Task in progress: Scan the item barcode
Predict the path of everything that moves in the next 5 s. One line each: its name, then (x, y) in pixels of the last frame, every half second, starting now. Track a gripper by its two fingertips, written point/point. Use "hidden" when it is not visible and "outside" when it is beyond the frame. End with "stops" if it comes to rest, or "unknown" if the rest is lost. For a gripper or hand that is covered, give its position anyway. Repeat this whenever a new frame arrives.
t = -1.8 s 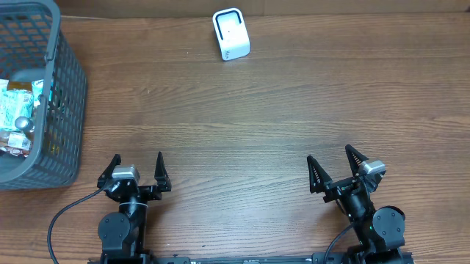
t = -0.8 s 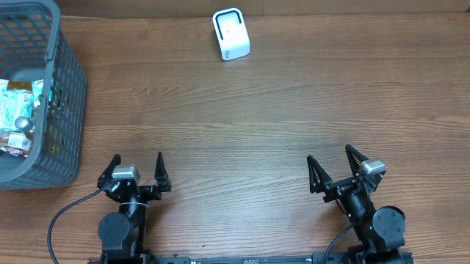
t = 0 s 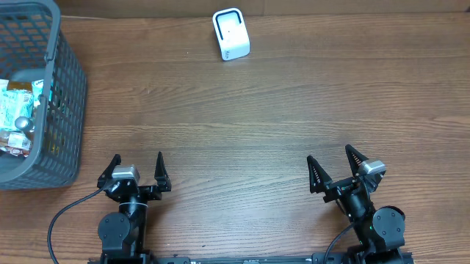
yellow bottle with silver cap: (37, 136) (37, 136) (37, 136) (37, 136) (37, 136) (37, 136) hidden (37, 136) (37, 136) (37, 136) (30, 123)
robot's left gripper: (121, 156)/(159, 153) (121, 156)/(159, 153) (121, 156)/(159, 153) (121, 156)/(159, 153) (121, 152)/(160, 151) (98, 145)/(151, 157) (86, 100)/(144, 112) (87, 54)/(136, 52) outside/(7, 76) (5, 150)/(39, 122) (29, 147)/(52, 129)

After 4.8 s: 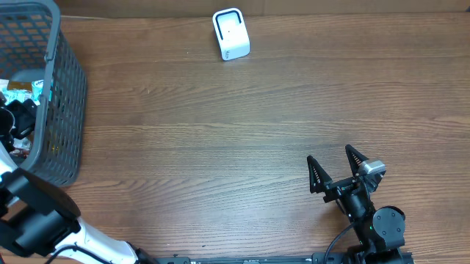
yellow bottle with silver cap: (37, 136) (19, 103) (1, 70) (80, 70) (159, 69) (225, 83) (265, 114) (283, 130) stops
robot's left gripper: (16, 148)/(47, 124) (34, 140)/(46, 130) outside (29, 32)/(44, 23) (142, 46)/(157, 44) (212, 85)/(226, 85) (257, 112)/(270, 113) (274, 131)/(286, 132) (276, 132)/(288, 135) (274, 132)/(285, 134) (272, 132)/(284, 135)

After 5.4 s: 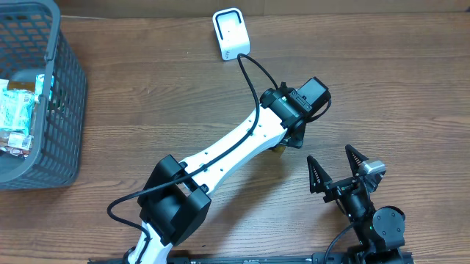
robot's left gripper: (266, 131)/(290, 136) (265, 130)/(292, 135) (269, 127)/(295, 131) (275, 127)/(290, 129) (271, 126)/(293, 130) (273, 124)/(297, 128) (275, 126)/(293, 129) (269, 94)/(306, 99) outside outside outside/(33, 73)

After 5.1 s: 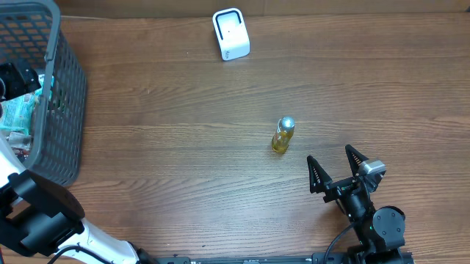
white jar with green lid: hidden hidden hidden hidden (45, 90) (44, 89) hidden (79, 25) (204, 68) (248, 98) (267, 101)
small teal tissue pack: (44, 87) (44, 87) (44, 86) (44, 84) (43, 81) (42, 79) hidden (100, 124) (145, 165) (148, 168) (148, 168)
robot's left gripper: outside/(38, 76) (23, 95)/(57, 83) (32, 99)/(63, 88) (33, 106)/(66, 95) (41, 108)/(64, 100) (32, 100)/(54, 92) outside (91, 41)/(119, 37) (194, 70)/(220, 72) (239, 100)/(262, 101) (255, 94)/(277, 95)

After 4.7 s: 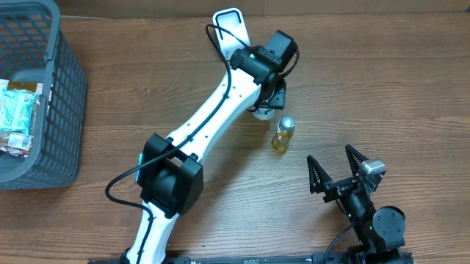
white jar with green lid: (264, 105) (270, 97) (270, 97) (266, 105) (261, 111) stops
small teal tissue pack: (148, 168) (148, 168) (148, 168) (148, 168) (148, 168) hidden hidden (148, 168) (154, 165) (186, 149) (204, 146)
robot's left gripper: (252, 99)/(275, 100) (256, 91)/(279, 93) (259, 91)/(280, 92) (255, 103)/(276, 104) (245, 107)/(278, 109) (216, 78)/(254, 74) (136, 116)/(171, 108) (139, 158)/(171, 153) (149, 166)/(165, 162) (185, 147)/(192, 146) (211, 133)/(219, 131)

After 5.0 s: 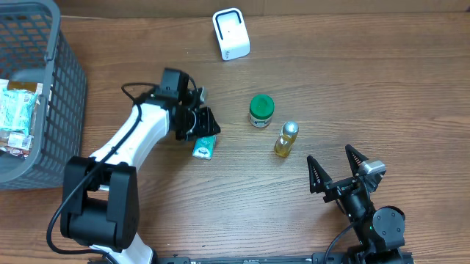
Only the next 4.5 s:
small teal tissue pack: (204, 146) (204, 145) (204, 145) (204, 145) (204, 145) (204, 145) (200, 137) (193, 126) (182, 123) (178, 122)
robot's left gripper: (211, 133)/(219, 131) (211, 140)/(223, 139) (189, 135)/(200, 135) (193, 135)/(204, 135) (190, 142)/(202, 143) (190, 144)/(202, 144) (200, 145)/(202, 145) (190, 122)/(190, 123) (177, 122)/(177, 122) (174, 123)/(177, 124)

